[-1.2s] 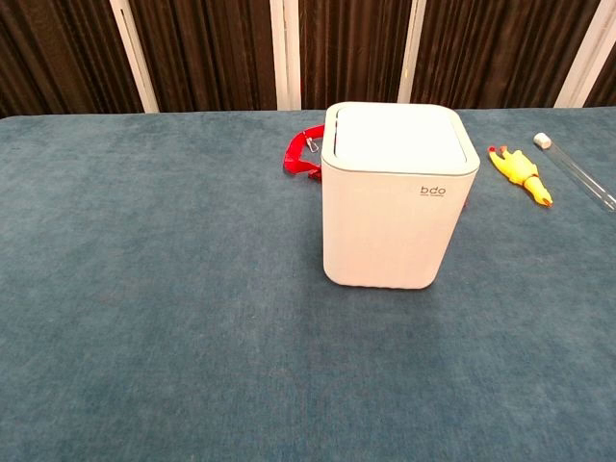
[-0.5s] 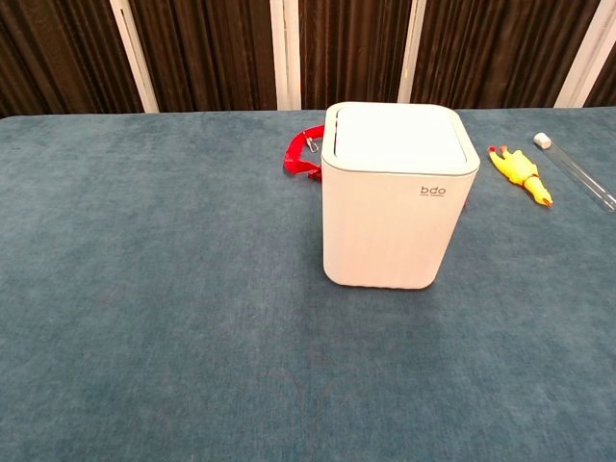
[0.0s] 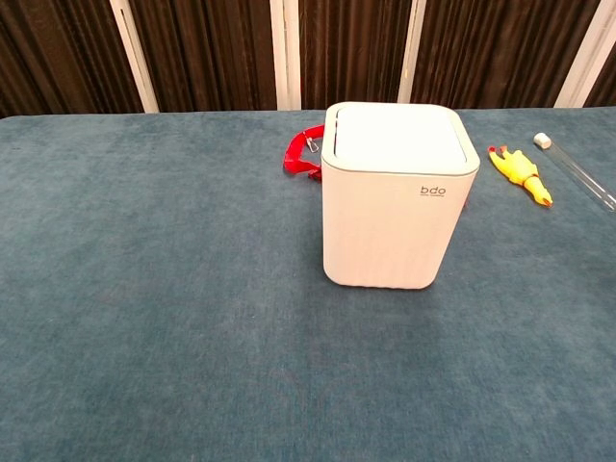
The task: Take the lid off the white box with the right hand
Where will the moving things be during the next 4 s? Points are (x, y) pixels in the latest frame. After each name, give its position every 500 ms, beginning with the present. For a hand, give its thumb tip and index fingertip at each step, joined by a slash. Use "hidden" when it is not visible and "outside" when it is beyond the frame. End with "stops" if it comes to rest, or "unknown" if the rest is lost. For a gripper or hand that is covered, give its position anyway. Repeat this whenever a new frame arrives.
white box lid: (398, 137) (398, 137) (398, 137) (398, 137) (398, 137) (398, 137) (397, 138) (401, 127) (398, 90)
right robot hand: outside outside (597, 109)/(461, 67) (577, 127)/(444, 86) (559, 157)/(428, 116) (552, 176)/(419, 134) (546, 195)/(417, 154) (563, 161)/(435, 128) outside

